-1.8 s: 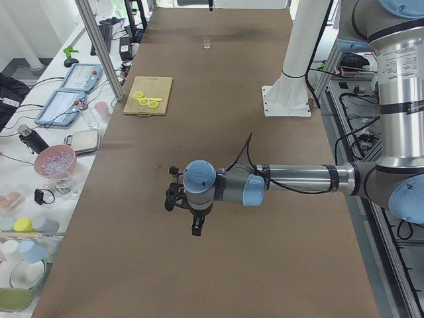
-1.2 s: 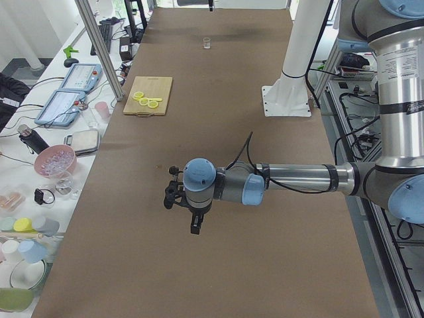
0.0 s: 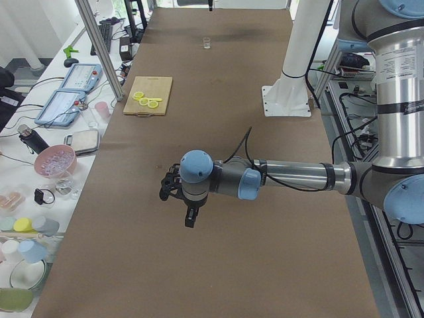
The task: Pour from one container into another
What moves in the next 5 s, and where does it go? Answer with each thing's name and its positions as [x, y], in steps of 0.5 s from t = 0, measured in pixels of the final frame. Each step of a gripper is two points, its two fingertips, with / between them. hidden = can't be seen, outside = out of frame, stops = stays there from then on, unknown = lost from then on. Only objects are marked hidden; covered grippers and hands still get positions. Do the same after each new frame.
robot's left gripper: [192, 222]/[198, 199] [181, 218]/[188, 196] [172, 214]/[179, 192] [165, 207]/[172, 185] [158, 196]/[166, 175] [162, 180]/[169, 162] [164, 167]/[167, 150] [165, 162]/[166, 146] [172, 166]/[171, 150] [179, 173]/[178, 157] [180, 177]/[179, 162]
robot's right gripper: [212, 13]/[212, 8] [212, 13]/[212, 8] [210, 13]/[210, 8] [211, 18]/[210, 13] [211, 18]/[210, 13] [211, 18]/[210, 13] [207, 25]/[205, 19] [206, 28]/[203, 22] [213, 26]/[208, 21] [216, 28]/[210, 23] [216, 33]/[208, 29]

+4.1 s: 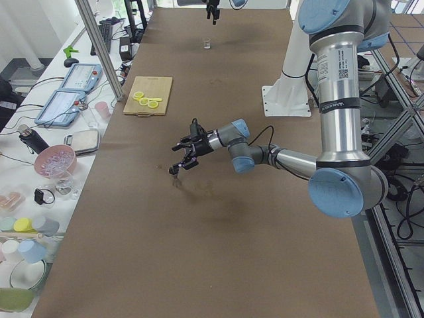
robot's left gripper: [174, 167]/[173, 151] [180, 175]/[179, 159] [179, 179]/[178, 163] [178, 182]/[177, 167] [177, 183]/[175, 168] [173, 186]/[171, 171] [171, 185]/[170, 173] [170, 183]/[169, 175] [170, 182]/[170, 175] stops
robot's right gripper: [215, 26]/[209, 21] [216, 29]/[209, 24] [215, 35]/[207, 31] [213, 41]/[206, 36] [212, 42]/[205, 37] [212, 45]/[205, 40] [212, 47]/[206, 41] [211, 47]/[205, 42] [211, 48]/[205, 43] [212, 49]/[206, 45] [210, 49]/[207, 46]

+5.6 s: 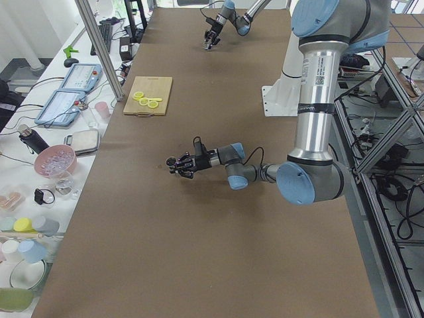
metal jigger: [173, 168] [178, 154] [183, 140] [188, 128] [192, 118] [197, 107] [203, 97] [201, 88] [196, 81] [193, 75] [194, 71]
small clear glass cup: [207, 44] [202, 43] [198, 42] [194, 42] [192, 42] [191, 42] [191, 42] [191, 42] [191, 43] [192, 45] [194, 47]
robot's left gripper: [170, 172]/[170, 168] [171, 158]/[171, 154] [179, 143]/[180, 140] [184, 132]/[184, 129] [189, 121]/[190, 119] [197, 107]/[200, 105] [201, 98]/[204, 96] [199, 88]/[202, 86] [193, 80]/[196, 79] [191, 77]/[195, 77] [192, 72]/[195, 72]
robot's right gripper: [209, 50]/[205, 47] [202, 47]/[198, 45] [199, 47]/[195, 45] [196, 46]/[190, 44] [197, 47]/[191, 46] [196, 47]/[191, 46] [196, 47]/[190, 46] [194, 44]/[189, 43] [194, 47]/[189, 46] [197, 49]/[191, 49] [199, 51]/[192, 51]

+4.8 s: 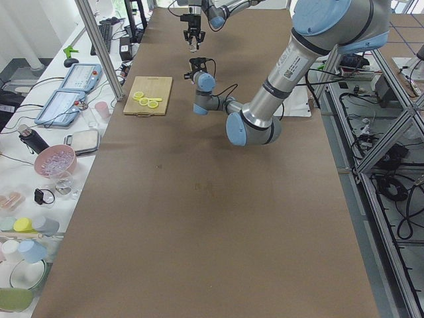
metal jigger: [193, 72] [195, 69] [198, 67] [200, 66] [202, 66] [204, 65] [206, 65] [207, 65] stops
small clear glass cup: [193, 46] [195, 47] [197, 47] [202, 47] [207, 48] [206, 48] [205, 48] [205, 48] [206, 47] stops
robot's left gripper: [192, 74]/[195, 74] [193, 71]/[196, 71] [196, 68]/[199, 68] [199, 67]/[202, 67] [199, 67]/[202, 67] [200, 66]/[204, 66] [203, 65]/[207, 65] stops
robot's right gripper: [198, 51]/[192, 50] [199, 51]/[192, 51] [202, 52]/[195, 51] [208, 52]/[200, 52] [214, 51]/[206, 51] [212, 51]/[205, 51] [209, 51]/[201, 51] [210, 50]/[203, 50] [212, 50]/[204, 50] [214, 49]/[206, 50] [215, 48]/[207, 49]

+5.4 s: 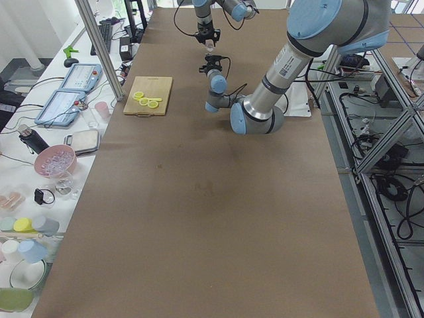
small clear glass cup: [209, 46] [210, 45] [211, 44] [211, 44] [210, 44] [210, 44] [210, 43] [209, 40] [204, 33] [199, 27] [200, 26]
robot's right gripper: [215, 47]/[208, 48] [216, 46]/[208, 47] [216, 45]/[209, 46] [216, 44]/[209, 46] [216, 45]/[209, 46] [215, 44]/[208, 46] [217, 42]/[209, 44] [214, 44]/[206, 45] [206, 37]/[199, 37] [204, 29]/[197, 29] [207, 28]/[201, 28]

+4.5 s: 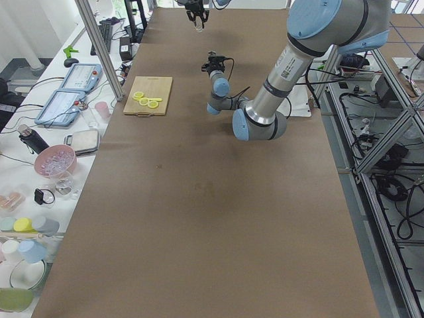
metal jigger: [212, 62] [211, 66] [211, 70] [210, 78] [209, 85] [208, 93] [202, 100] [196, 108] [192, 116] [189, 124] [186, 130]
small clear glass cup: [199, 26] [200, 26] [201, 26] [200, 29] [198, 31] [197, 34] [198, 37] [200, 40] stops
robot's left gripper: [209, 63]/[213, 63] [206, 65]/[209, 65] [207, 72]/[210, 72] [209, 81]/[212, 81] [210, 90]/[214, 89] [203, 94]/[206, 92] [197, 100]/[200, 98] [191, 110]/[193, 108] [187, 118]/[189, 116] [185, 128]/[186, 126] [181, 135]/[182, 132]
robot's right gripper: [204, 29]/[198, 29] [208, 29]/[201, 28] [206, 32]/[200, 30] [203, 35]/[197, 33] [200, 36]/[194, 34] [200, 41]/[195, 38] [202, 46]/[197, 43] [202, 47]/[198, 45] [203, 48]/[198, 45] stops

